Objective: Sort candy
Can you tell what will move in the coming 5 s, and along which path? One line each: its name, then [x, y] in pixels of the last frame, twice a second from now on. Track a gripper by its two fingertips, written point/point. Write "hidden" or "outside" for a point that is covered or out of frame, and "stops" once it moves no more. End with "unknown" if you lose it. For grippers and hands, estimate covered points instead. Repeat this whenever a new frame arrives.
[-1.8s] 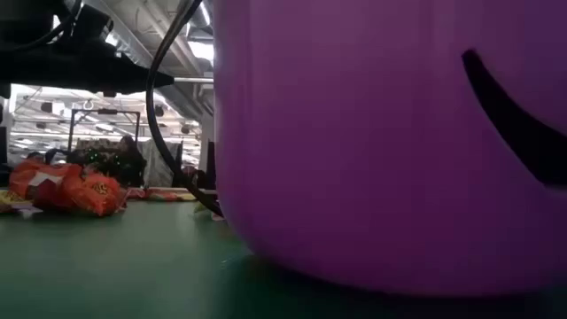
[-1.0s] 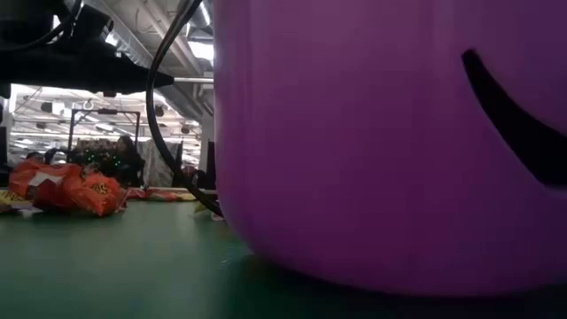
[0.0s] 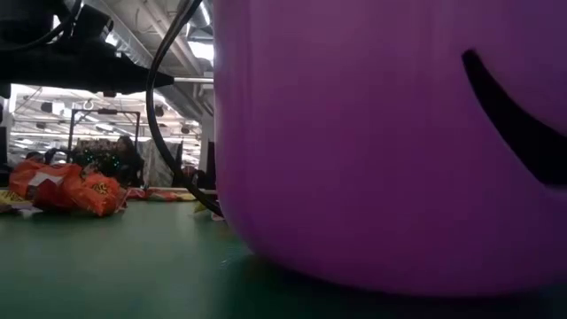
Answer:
robot's right gripper: [453, 67]/[453, 67] [453, 67]/[453, 67] [453, 67]/[453, 67] [453, 67]/[453, 67] [452, 61]/[452, 62] [456, 11]/[456, 12] [451, 52]/[451, 52] [488, 85]/[480, 97] [523, 109]/[512, 120] [530, 121]/[524, 129] [538, 163]/[534, 165]

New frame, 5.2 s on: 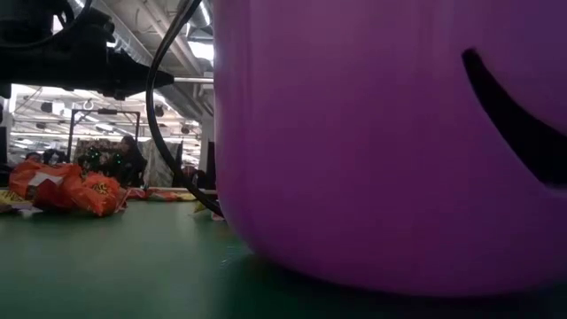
robot's left gripper: [173, 78]/[173, 78] [173, 76]/[173, 76] [172, 84]/[172, 84] [172, 85]/[172, 85] [172, 85]/[172, 85] [172, 85]/[172, 85] [173, 81]/[173, 81] [173, 75]/[173, 75] [173, 71]/[173, 71] [173, 68]/[173, 68] [170, 60]/[170, 60]
robot's right gripper: [531, 167]/[532, 170] [521, 189]/[525, 193] [526, 200]/[529, 203] [521, 196]/[521, 197] [429, 106]/[430, 106] [324, 45]/[324, 46] [274, 85]/[274, 86] [273, 95]/[276, 98] [309, 68]/[318, 77] [418, 10]/[423, 26] [475, 61]/[480, 76]

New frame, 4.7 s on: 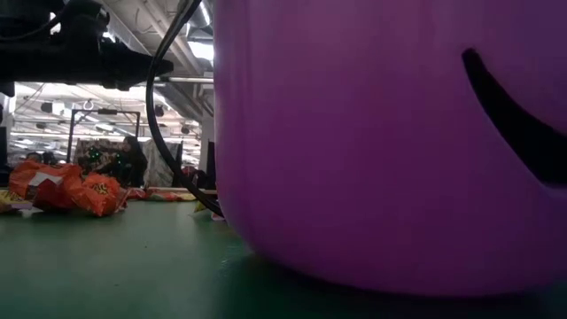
robot's right gripper: [451, 37]/[456, 52] [494, 54]/[496, 73] outside outside outside outside outside outside outside outside outside

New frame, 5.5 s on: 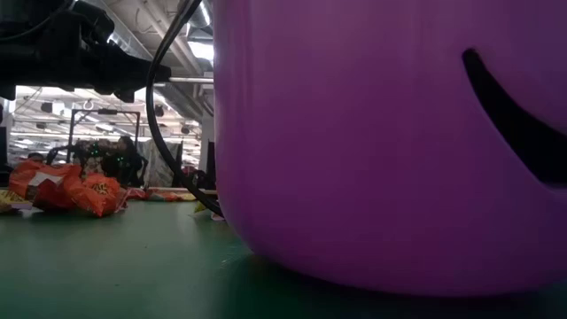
robot's left gripper: [169, 71]/[169, 71] [169, 71]/[169, 71] [169, 70]/[169, 70] [169, 70]/[169, 70] [167, 67]/[167, 67] [167, 65]/[167, 65] [168, 61]/[168, 61] [168, 58]/[168, 58] stops
robot's right gripper: outside outside outside outside outside/[565, 98] [455, 87]/[456, 89] [345, 56]/[346, 58] [303, 78]/[305, 80] [299, 91]/[307, 99] [311, 39]/[318, 56] [363, 15]/[367, 36]

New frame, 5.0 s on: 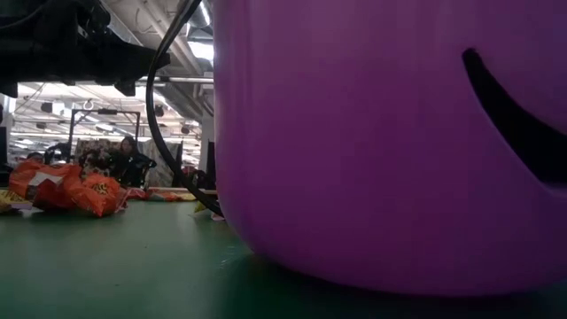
robot's right gripper: [363, 15]/[367, 36] [398, 17]/[400, 43] [435, 32]/[437, 57] [463, 54]/[465, 75] [450, 30]/[450, 49] [453, 50]/[456, 66] [458, 42]/[460, 62] [466, 19]/[466, 41] [481, 82]/[483, 98] [486, 81]/[487, 100] [537, 93]/[536, 115]

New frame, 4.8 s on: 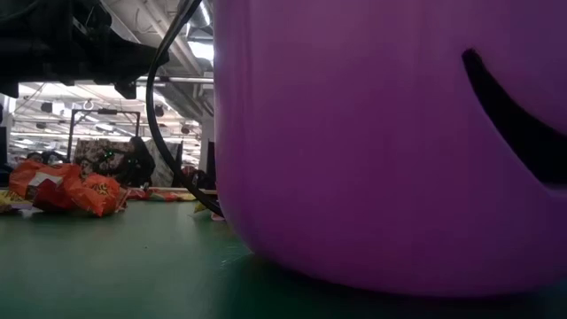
robot's left gripper: [167, 54]/[167, 54] [167, 55]/[167, 55] [168, 57]/[168, 57] [168, 56]/[168, 56] [168, 56]/[168, 56] [168, 56]/[168, 56] [166, 58]/[166, 58] [168, 86]/[165, 81] [157, 87]/[147, 76] [108, 160]/[93, 153] [103, 195]/[85, 190]
robot's right gripper: [516, 82]/[514, 105] [536, 97]/[536, 118] [535, 103]/[535, 123] [526, 92]/[522, 113] [556, 136]/[550, 147] [560, 152]/[545, 167] [554, 162]/[536, 178] [543, 162]/[527, 176] [519, 161]/[509, 172] [511, 159]/[502, 170] [503, 154]/[495, 167]

